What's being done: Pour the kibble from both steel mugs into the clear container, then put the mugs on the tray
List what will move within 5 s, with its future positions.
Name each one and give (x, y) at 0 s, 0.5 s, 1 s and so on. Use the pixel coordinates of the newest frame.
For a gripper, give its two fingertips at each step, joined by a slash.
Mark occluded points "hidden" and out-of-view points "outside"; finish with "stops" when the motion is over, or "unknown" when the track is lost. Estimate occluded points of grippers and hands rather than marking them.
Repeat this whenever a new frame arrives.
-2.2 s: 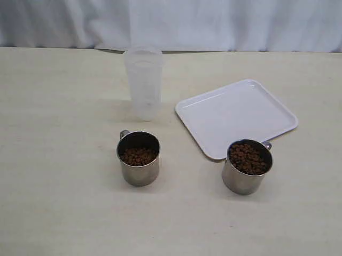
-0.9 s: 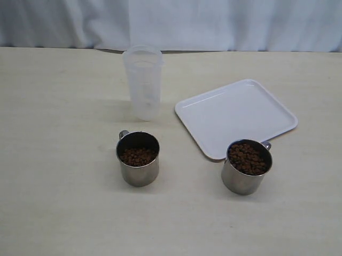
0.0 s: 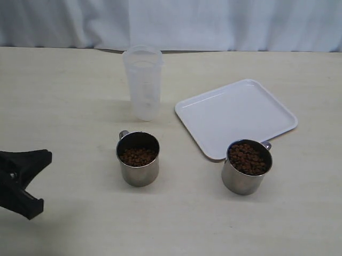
steel mug: (138, 158) (138, 158) (138, 158) (138, 158) (138, 158) (138, 158) (138, 158) (139, 155) (139, 150) (140, 146) (140, 141)
brown kibble portion: (138, 162) (138, 162) (138, 162) (138, 162) (138, 162) (138, 162) (138, 162) (139, 159) (140, 154) (140, 149) (140, 144)
robot's left gripper: (48, 153)/(48, 153) (81, 156)/(81, 156) (90, 159)/(91, 161) (94, 141)/(107, 165) (95, 135)/(109, 160) (100, 135)/(112, 161) (122, 147)/(131, 173) (126, 147)/(135, 172) (133, 142)/(141, 165) (134, 137)/(143, 159) (138, 130)/(147, 152)

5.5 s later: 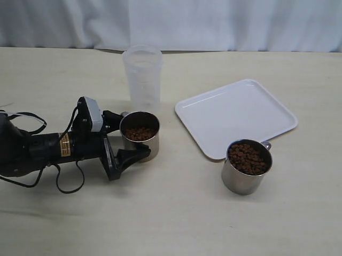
steel mug: (140, 137) (141, 132) (141, 132) (143, 130) (121, 92) (97, 52) (89, 35) (94, 15) (111, 16) (117, 18) (115, 21)
brown kibble portion: (141, 140) (141, 136) (141, 135) (143, 134) (122, 97) (98, 59) (90, 41) (93, 19) (109, 21) (116, 25) (114, 29)
robot's left gripper: (139, 124)/(149, 146) (140, 121)/(150, 142) (141, 121)/(150, 142) (145, 121)/(152, 143) (143, 98)/(149, 123) (95, 39)/(110, 64) (85, 18)/(103, 41) outside/(111, 24) (101, 2)/(117, 30) (111, 3)/(126, 32) (109, 7)/(121, 38)

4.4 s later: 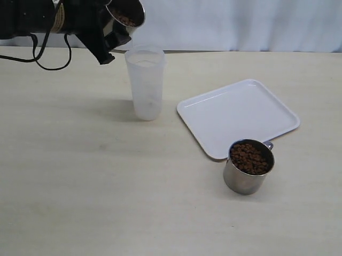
steel mug: (118, 18) (116, 20) (116, 22) (117, 23) (119, 24) (120, 25) (120, 25) (119, 25) (117, 24) (116, 25) (114, 26)
brown kibble portion: (116, 24) (115, 28) (115, 30) (117, 31) (118, 31) (119, 32) (121, 33) (120, 32) (119, 32) (117, 33) (116, 34)
robot's left gripper: (112, 3)/(127, 32) (109, 3)/(122, 34) (117, 5)/(127, 38) (115, 3)/(123, 37) (118, 9)/(124, 42) (121, 7)/(123, 41) (122, 7)/(122, 40) (118, 5)/(118, 38) (121, 5)/(121, 39) (117, 6)/(118, 39) (115, 13)/(116, 45)

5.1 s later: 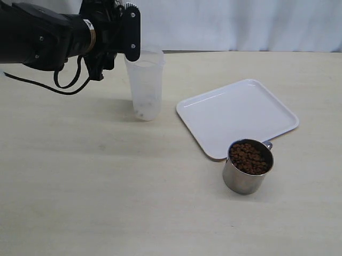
steel mug: (113, 26) (118, 24) (122, 23) (122, 22) (122, 22) (121, 22) (122, 22) (124, 22) (125, 22) stops
brown kibble portion: (115, 34) (120, 33) (125, 33) (126, 37) (129, 47) (134, 63) (139, 83) (143, 95) (145, 101) stops
robot's left gripper: (115, 13)/(115, 45) (117, 4)/(117, 37) (123, 4)/(119, 37) (123, 4)/(118, 36) (122, 3)/(115, 35) (122, 3)/(115, 35) (125, 5)/(118, 36) (126, 5)/(117, 36) (130, 6)/(120, 36) stops

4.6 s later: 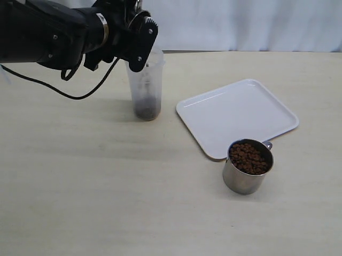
steel mug: (127, 22) (127, 23) (129, 24) (131, 20) (133, 18) (136, 20) (138, 21) (139, 22) (141, 22) (144, 20) (138, 17)
robot's left gripper: (130, 6)/(119, 36) (130, 6)/(118, 35) (133, 7)/(119, 35) outside/(121, 27) outside/(120, 26) (139, 1)/(120, 25) (146, 6)/(124, 27) (147, 7)/(123, 26) (149, 9)/(122, 24) (159, 8)/(131, 19) (151, 3)/(135, 31)

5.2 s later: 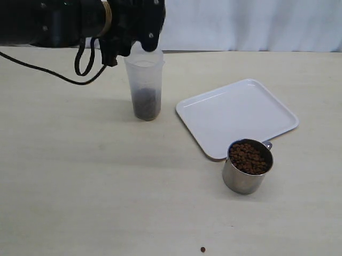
steel mug: (136, 16) (95, 43) (66, 72) (84, 107) (93, 121) (106, 138) (113, 143) (120, 148) stops
robot's left gripper: outside/(135, 29) (79, 14)/(99, 41) (56, 66)/(82, 82) (79, 98)/(100, 114) (91, 117)/(109, 133) (104, 129)/(118, 147) (121, 136)/(131, 159) (101, 133)/(110, 159) (97, 127)/(105, 152) (73, 95)/(75, 97) outside

